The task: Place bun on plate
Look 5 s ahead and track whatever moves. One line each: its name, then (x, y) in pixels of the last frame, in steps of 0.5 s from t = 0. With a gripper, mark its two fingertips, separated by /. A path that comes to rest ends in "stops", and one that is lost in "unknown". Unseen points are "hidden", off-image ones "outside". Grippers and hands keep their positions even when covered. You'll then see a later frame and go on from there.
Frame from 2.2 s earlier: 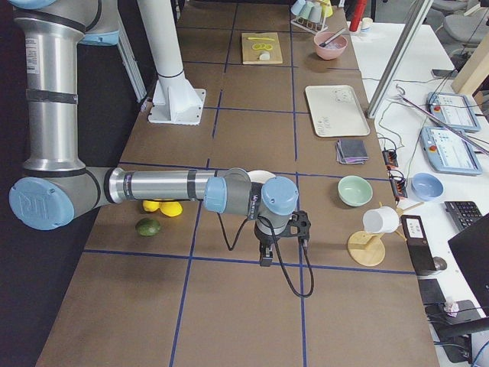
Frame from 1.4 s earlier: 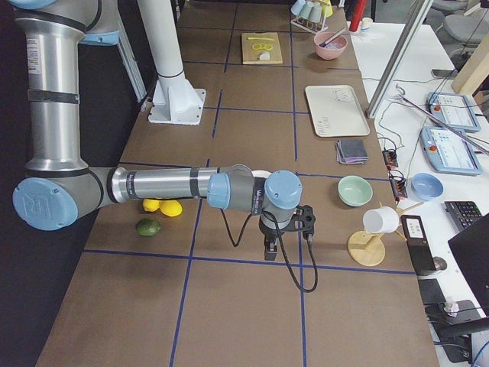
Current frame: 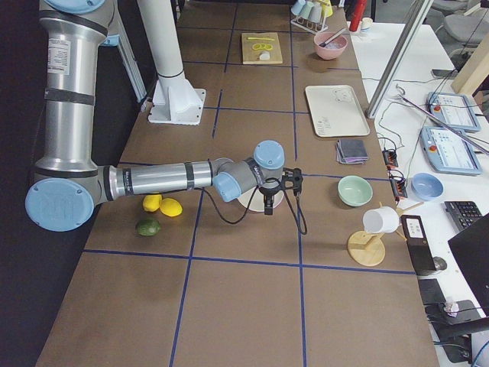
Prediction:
round cream plate: (261, 191) (261, 191) (261, 191) (261, 191) (261, 191) (261, 191) (265, 175) (271, 159) (275, 142) (273, 129) (271, 116)
right gripper: (268, 215)/(268, 209) (260, 214)/(260, 209) (259, 217)/(259, 211) (259, 221)/(259, 214) (258, 224)/(258, 216) (258, 220)/(258, 215) (264, 202)/(264, 198) (270, 184)/(270, 180) (275, 166)/(275, 162) (272, 149)/(272, 146) (268, 132)/(268, 129)

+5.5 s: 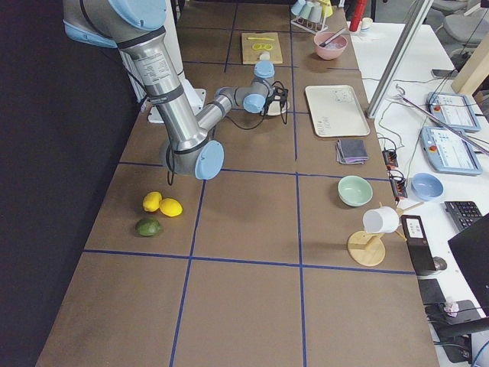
right gripper: (264, 115)/(265, 113) (273, 117)/(273, 114) (282, 118)/(281, 115) (290, 119)/(289, 115) (294, 120)/(293, 117) (296, 121)/(296, 118) (298, 122)/(298, 118) (298, 123)/(298, 119) (299, 123)/(299, 119) (300, 129)/(300, 125) (306, 148)/(306, 144)
left gripper: outside outside outside (267, 45)/(267, 41) (266, 50)/(266, 46) (264, 56)/(264, 52) (263, 57)/(263, 53) (263, 57)/(263, 53) (263, 57)/(263, 53) (265, 58)/(265, 54) (272, 61)/(272, 58)

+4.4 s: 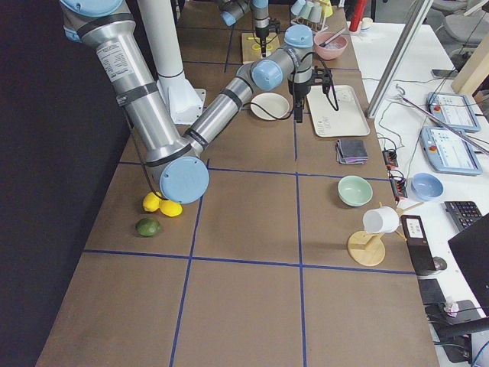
small white bun: (264, 56) (270, 59) (271, 70) (268, 87) (266, 103) (268, 106) stops
right gripper: (299, 123)/(299, 119) (305, 143)/(304, 138) (306, 168)/(305, 163) (303, 196)/(302, 192) (300, 223)/(300, 219) (301, 223)/(300, 219) (300, 224)/(299, 220) (290, 235)/(289, 230) (280, 246)/(279, 241) (276, 253)/(275, 248) (275, 257)/(275, 252)
left gripper: (264, 57)/(264, 54) (270, 60)/(270, 57) (271, 72)/(271, 68) (268, 89)/(268, 85) (265, 105)/(265, 101) (267, 108)/(267, 104) (269, 108)/(269, 104) (275, 80)/(275, 76) (281, 53)/(281, 49) outside outside

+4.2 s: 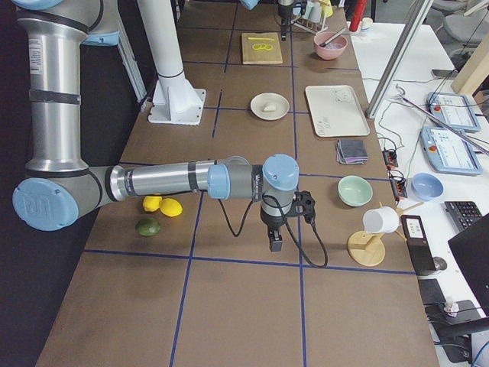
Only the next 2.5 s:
right gripper: (276, 251)/(275, 245) (276, 255)/(275, 249) (275, 259)/(275, 254) (275, 262)/(275, 257) stops

